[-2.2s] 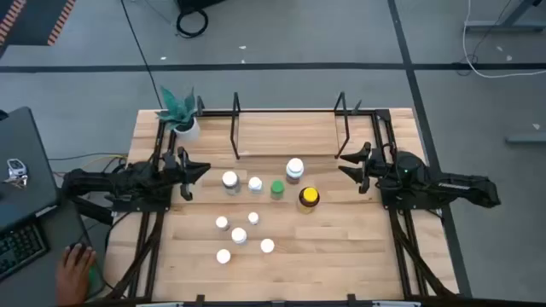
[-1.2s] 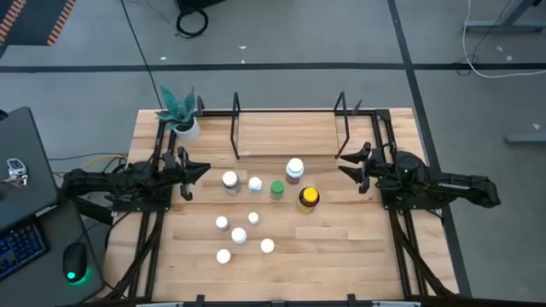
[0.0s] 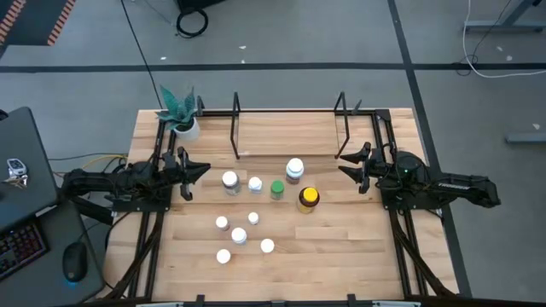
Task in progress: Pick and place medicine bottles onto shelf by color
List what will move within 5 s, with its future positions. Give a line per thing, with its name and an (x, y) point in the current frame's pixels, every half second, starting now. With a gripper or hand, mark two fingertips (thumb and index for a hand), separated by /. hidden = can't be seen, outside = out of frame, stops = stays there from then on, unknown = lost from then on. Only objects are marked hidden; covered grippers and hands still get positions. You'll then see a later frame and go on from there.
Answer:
robot's right gripper: (338, 166)/(339, 157) (338, 166)/(339, 157) (338, 166)/(339, 157) (340, 164)/(341, 154) (345, 158)/(345, 148) (338, 162)/(338, 152) (337, 161)/(337, 151) (323, 162)/(325, 152) (308, 170)/(311, 156) (298, 173)/(300, 155) (293, 177)/(294, 157)

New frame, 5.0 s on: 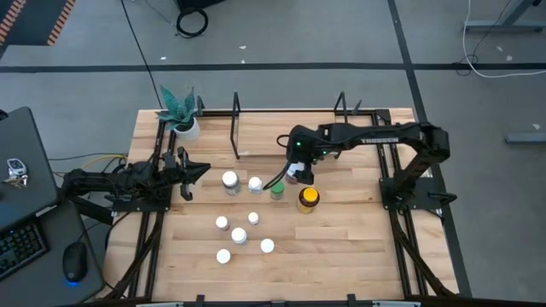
large white bottle with purple label: (294, 171) (294, 171) (294, 171) (294, 171) (295, 170) (301, 158) (311, 142) (316, 125) (317, 115) (317, 110) (321, 111)
hand on the right: outside outside outside outside outside outside outside (354, 300)/(363, 283) (354, 295)/(361, 278) (354, 288)/(359, 270) (357, 284)/(362, 267)
robot's right gripper: (293, 177)/(294, 157) (293, 178)/(294, 159) (293, 181)/(293, 163) (293, 180)/(293, 164) (295, 180)/(295, 165) (301, 171)/(300, 155) (311, 150)/(312, 135) (317, 133)/(318, 117) (313, 119)/(315, 104) (315, 119)/(318, 105) (318, 120)/(321, 106)

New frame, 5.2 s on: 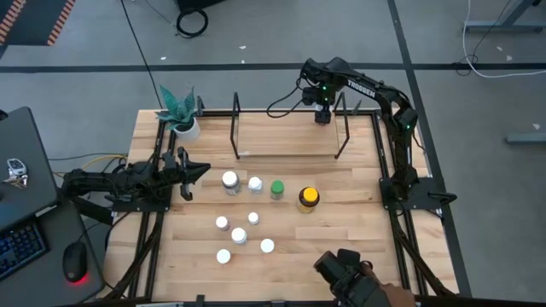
hand on the right: (358, 283)/(363, 265) (358, 283)/(368, 265) (356, 285)/(367, 266) (351, 289)/(361, 270) (346, 293)/(355, 272) outside outside outside outside outside outside
robot's right gripper: (320, 120)/(322, 106) (322, 119)/(325, 104) (321, 121)/(325, 105) (316, 124)/(319, 109) (308, 131)/(310, 114) (296, 151)/(296, 133) (290, 161)/(289, 142) (284, 177)/(281, 155) (286, 191)/(283, 169) (289, 205)/(284, 183) (297, 206)/(296, 185)

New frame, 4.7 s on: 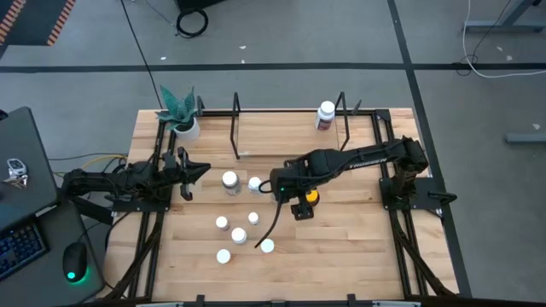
amber bottle with yellow cap: (308, 200) (308, 200) hidden hidden hidden hidden hidden hidden hidden (318, 165) (315, 153)
robot's right gripper: (293, 208)/(289, 186) (302, 207)/(302, 187) (308, 211)/(308, 190) (307, 208)/(307, 189) (307, 207)/(307, 189) (309, 204)/(310, 186) (307, 201)/(308, 183) (310, 196)/(311, 179) (313, 189)/(314, 172) (318, 173)/(321, 156) (313, 159)/(317, 141)

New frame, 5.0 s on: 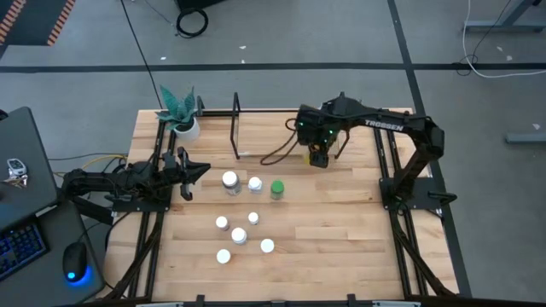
amber bottle with yellow cap: (315, 153) (319, 145) (324, 137) stops
robot's right gripper: (313, 159)/(317, 141) (320, 147)/(325, 130) (321, 146)/(326, 130) (319, 146)/(326, 130) (320, 142)/(327, 124) (317, 138)/(325, 119) (315, 134)/(323, 115) (304, 136)/(311, 115) (285, 149)/(289, 127) (268, 174)/(268, 151) (257, 192)/(253, 169)

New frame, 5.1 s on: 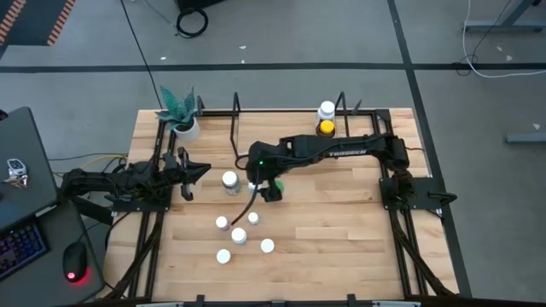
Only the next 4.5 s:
hand on the right: outside outside outside outside outside outside outside (322, 301)/(330, 285) (324, 296)/(331, 281) (326, 290)/(332, 276)
robot's right gripper: (257, 193)/(252, 170) (267, 198)/(263, 177) (274, 200)/(271, 180) (275, 200)/(273, 183) (275, 194)/(274, 182) (280, 184)/(278, 171) (286, 154)/(286, 143) (295, 128)/(297, 117) stops

